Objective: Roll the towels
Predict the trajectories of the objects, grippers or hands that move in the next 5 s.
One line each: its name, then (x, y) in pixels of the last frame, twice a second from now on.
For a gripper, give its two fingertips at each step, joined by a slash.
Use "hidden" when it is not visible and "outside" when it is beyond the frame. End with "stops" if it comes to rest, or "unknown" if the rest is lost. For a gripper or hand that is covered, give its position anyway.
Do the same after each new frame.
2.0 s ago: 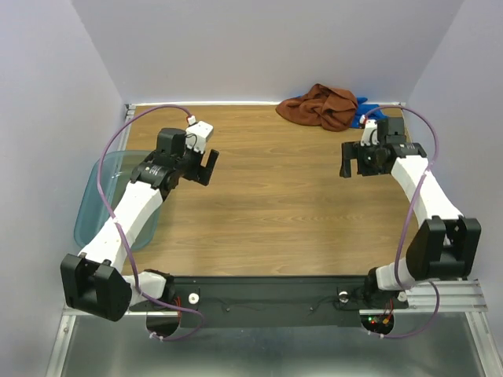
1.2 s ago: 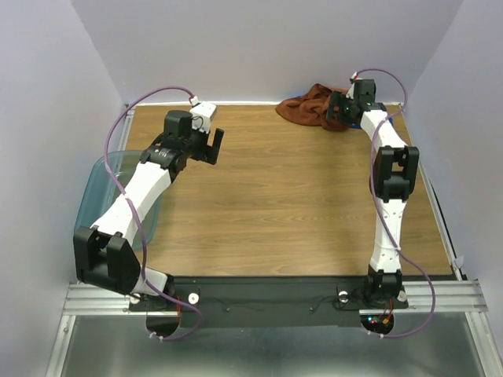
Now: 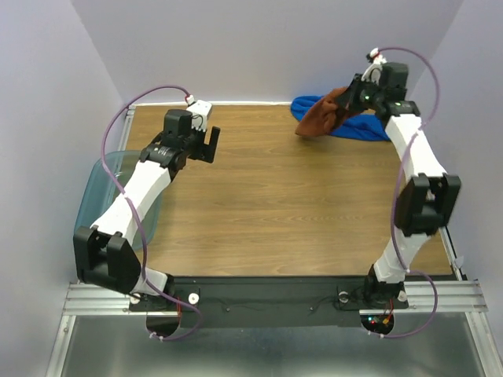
brown towel: (323, 115) (318, 188) (303, 161) (309, 215) (314, 214) (310, 218) (297, 228) (286, 230) (280, 214) stops
robot's left gripper: (187, 142)/(212, 150) (185, 137)/(211, 146) (193, 138)/(218, 148) (216, 153)/(233, 167) (268, 199)/(275, 212) (273, 209)/(273, 209) (222, 222)/(222, 222) (199, 223)/(199, 223) (207, 185)/(207, 185) (203, 193)/(203, 193) (206, 190)/(206, 190)
robot's right gripper: (335, 100)/(335, 100) (331, 175)/(331, 175) (322, 171)/(322, 171) (334, 209)/(342, 205) (353, 199)/(370, 191) (351, 205)/(353, 204) (357, 196)/(357, 196) (371, 201)/(371, 201) (364, 212)/(366, 211) (360, 217)/(372, 199) (353, 226)/(359, 222)

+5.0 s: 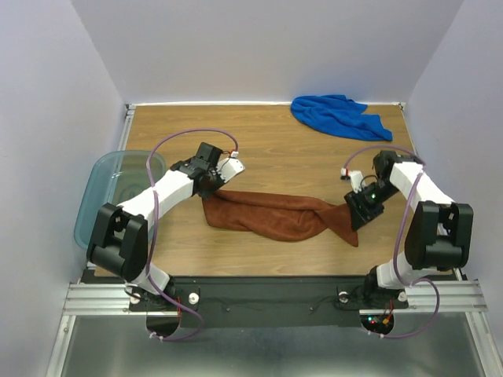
brown towel: (281, 217) (281, 216) (281, 215) (281, 204) (285, 190) (289, 218) (289, 221) (289, 221) (290, 209) (290, 200) (291, 210)
robot's left gripper: (206, 190)/(206, 190) (207, 189)/(207, 189) (207, 185)/(207, 185) (202, 178)/(202, 178) (200, 169)/(200, 169) (195, 169)/(195, 169) (196, 170)/(196, 170) (198, 173)/(198, 173) (201, 171)/(201, 171) (201, 164)/(201, 164) (202, 166)/(202, 166)
robot's right gripper: (353, 230)/(360, 226) (352, 245)/(362, 241) (353, 241)/(353, 241) (378, 179)/(378, 179) (385, 192)/(385, 192) (388, 244)/(388, 243) (357, 206)/(363, 199) (340, 215)/(346, 211) (343, 198)/(343, 198) (338, 233)/(338, 233) (324, 217)/(326, 210)

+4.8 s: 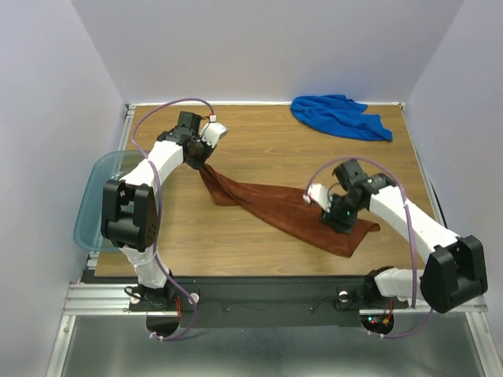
robot's right gripper: (335, 231)/(338, 218) (330, 233)/(333, 228) (343, 236)/(346, 231) (343, 237)/(348, 232) (342, 237)/(343, 236) (342, 238)/(344, 236) (342, 235)/(344, 233) (342, 236)/(345, 232) (342, 236)/(344, 234) stops

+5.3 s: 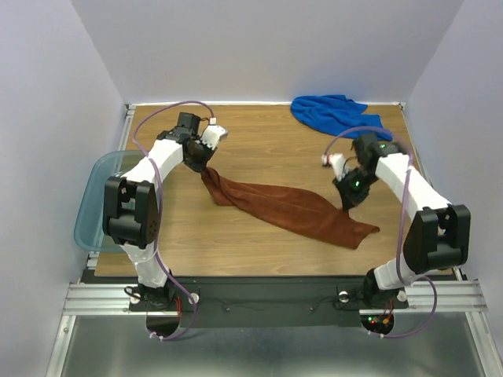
brown towel: (289, 209) (289, 167) (284, 164) (281, 189) (279, 199) (278, 192) (278, 193) (276, 198) (276, 204) (276, 200) (279, 193)
robot's left gripper: (204, 170)/(204, 170) (190, 142)/(190, 142) (176, 131)/(176, 131) (169, 154)/(169, 154) (193, 161)/(193, 161) (200, 158)/(200, 158) (197, 157)/(197, 157) (192, 167)/(192, 167) (187, 187)/(187, 187) (192, 199)/(192, 199) (196, 189)/(196, 189)
robot's right gripper: (345, 209)/(345, 209) (390, 144)/(390, 144) (402, 128)/(402, 128) (407, 150)/(407, 150) (375, 167)/(375, 167) (361, 160)/(361, 160) (361, 162)/(361, 162) (363, 177)/(363, 177) (365, 193)/(365, 193) (358, 210)/(358, 210) (362, 190)/(362, 190)

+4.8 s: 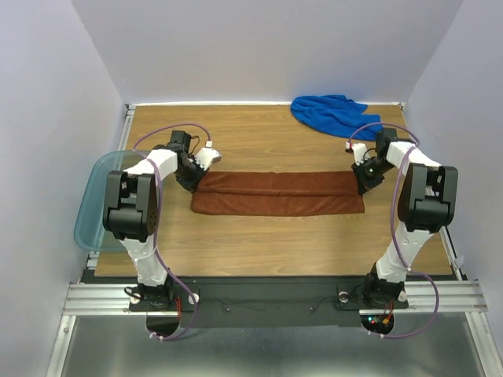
brown towel: (278, 193) (280, 192) (279, 197) (278, 198) (278, 199) (278, 201) stops
robot's left gripper: (196, 190)/(196, 190) (195, 186)/(195, 186) (192, 189)/(192, 189) (192, 197)/(192, 197) (189, 192)/(189, 192) (189, 205)/(189, 205) (190, 207)/(190, 207) (191, 204)/(191, 204) (190, 210)/(190, 210) (188, 212)/(193, 220) (193, 180)/(198, 186)
robot's right gripper: (360, 194)/(360, 194) (367, 188)/(367, 188) (366, 200)/(366, 200) (365, 204)/(365, 204) (370, 196)/(370, 196) (367, 211)/(367, 211) (365, 212)/(365, 212) (366, 211)/(366, 211) (366, 211)/(366, 211) (363, 210)/(369, 205) (348, 191)/(352, 187)

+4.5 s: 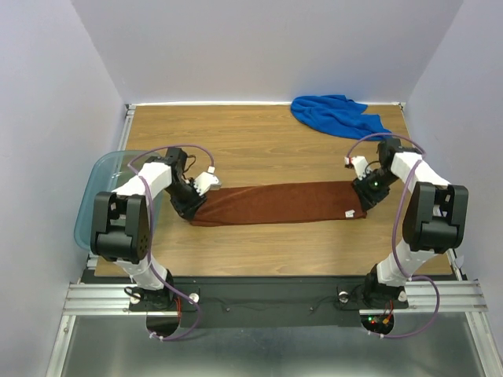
brown towel: (278, 203) (278, 204) (278, 204) (277, 204) (277, 201) (277, 200) (278, 201) (279, 194) stops
robot's left gripper: (188, 212)/(193, 220) (193, 180)/(198, 186) (191, 181)/(198, 187) (194, 190)/(194, 190) (190, 179)/(193, 181) (189, 172)/(196, 177) (194, 203)/(197, 206) (194, 194)/(197, 196) (197, 180)/(206, 186) (200, 175)/(209, 181) (200, 175)/(209, 181)
robot's right gripper: (363, 210)/(369, 205) (348, 191)/(352, 187) (350, 212)/(354, 209) (353, 212)/(357, 209) (352, 213)/(357, 209) (341, 175)/(345, 172) (344, 194)/(348, 191) (346, 190)/(350, 188) (351, 173)/(364, 167) (363, 193)/(373, 194) (359, 200)/(364, 200)

